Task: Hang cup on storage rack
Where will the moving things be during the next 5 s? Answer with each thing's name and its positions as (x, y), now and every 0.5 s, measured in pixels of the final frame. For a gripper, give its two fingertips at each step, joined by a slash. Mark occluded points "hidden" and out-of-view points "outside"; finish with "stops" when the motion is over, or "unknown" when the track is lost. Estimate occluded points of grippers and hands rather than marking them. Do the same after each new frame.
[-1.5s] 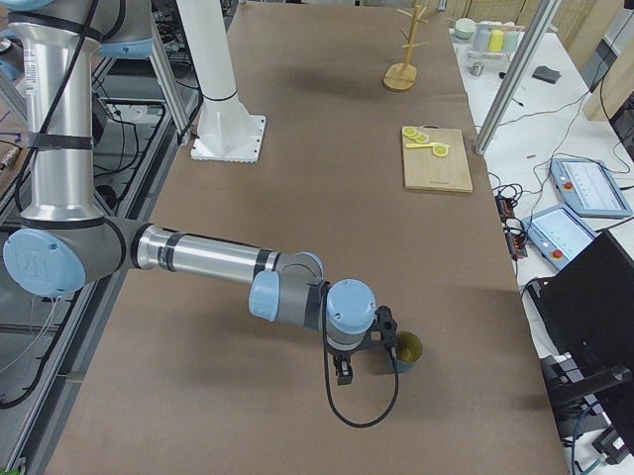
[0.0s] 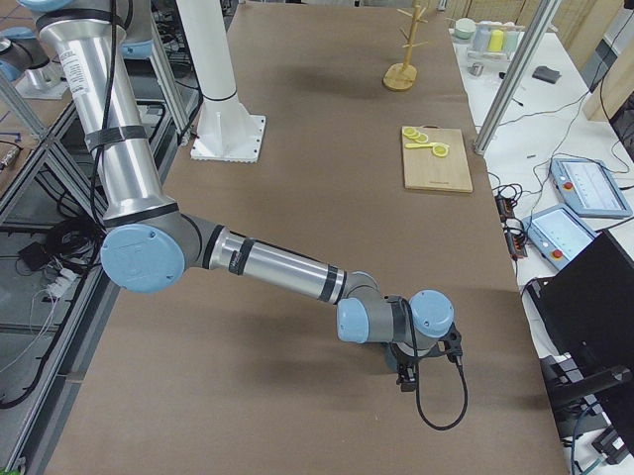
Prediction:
dark teal cup with yellow inside: (403, 352) (403, 352) (403, 352) (405, 347) (413, 314) (391, 251) (369, 188) (347, 124) (344, 125) (341, 128) (338, 130)
robot's left gripper: outside/(359, 4) outside/(359, 4) outside/(359, 4) outside/(359, 4) outside/(359, 3) outside/(359, 3) outside/(361, 4) outside/(362, 4) outside/(362, 5) outside/(363, 5) (371, 12)/(368, 16)
robot's right gripper: (394, 346)/(401, 382) (398, 345)/(404, 380) (402, 343)/(406, 376) (401, 358)/(402, 364) (415, 323)/(415, 325) (402, 240)/(402, 241) (367, 170)/(367, 171) (343, 129)/(343, 130) (336, 123)/(334, 127) (339, 117)/(335, 126) (352, 117)/(347, 129)

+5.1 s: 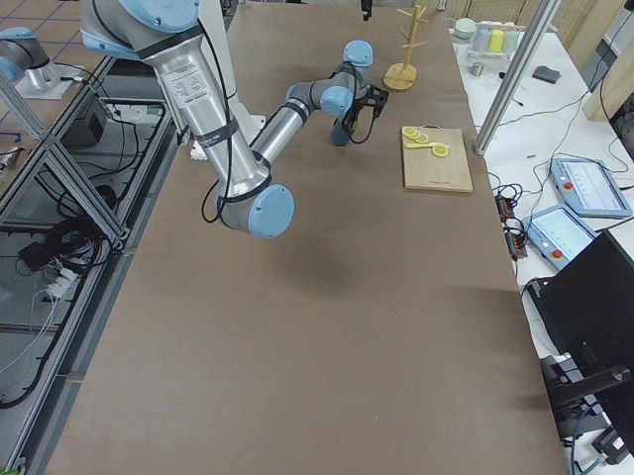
dark teal cup with yellow inside: (338, 131) hidden hidden hidden (338, 131) (338, 131) (342, 125) (356, 102) (376, 68) (395, 50) (415, 31)
robot's left gripper: (371, 14)/(367, 19) (365, 43)/(359, 45) (359, 75)/(347, 77) (345, 104)/(330, 105) (339, 116)/(323, 119) (338, 121)/(324, 125) (336, 123)/(332, 124) (343, 100)/(340, 100) (368, 66)/(368, 63) (396, 36)/(398, 32) (413, 19)/(416, 14)
robot's right gripper: (354, 120)/(348, 132) (364, 153)/(358, 167) (369, 194)/(365, 211) (368, 211)/(365, 237) (369, 216)/(366, 242) (370, 221)/(367, 247) (371, 224)/(369, 250) (372, 223)/(370, 249) (373, 223)/(371, 250) stops

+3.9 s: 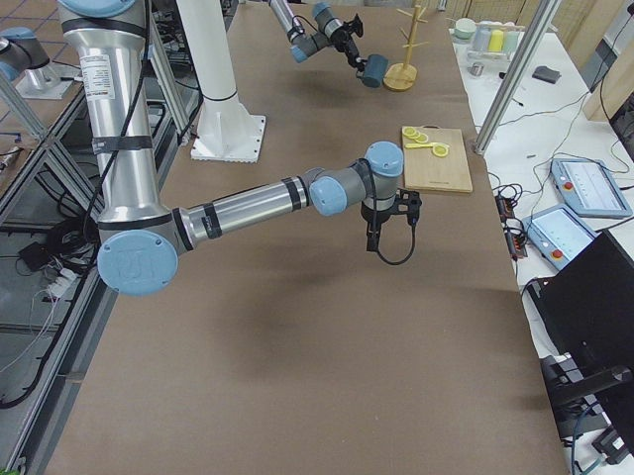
dark teal cup with yellow inside: (373, 70) (393, 52) (412, 34) (428, 19) (427, 22) stops
robot's left gripper: (364, 70)/(364, 67) (393, 39)/(396, 35) (411, 22)/(413, 17) (421, 15)/(424, 10) (419, 16)/(422, 11) (413, 17)/(416, 11) (403, 20)/outside (384, 16)/outside (376, 14)/(380, 1) (384, 2)/(383, 3) outside
robot's right gripper: (373, 223)/(371, 250) (374, 222)/(373, 249) (375, 219)/(374, 246) (375, 217)/(375, 244) (376, 216)/(375, 243) (376, 214)/(375, 241) (376, 214)/(376, 240) (375, 215)/(375, 242) (378, 219)/(377, 246) (384, 234)/(385, 261) (378, 260)/(381, 289)

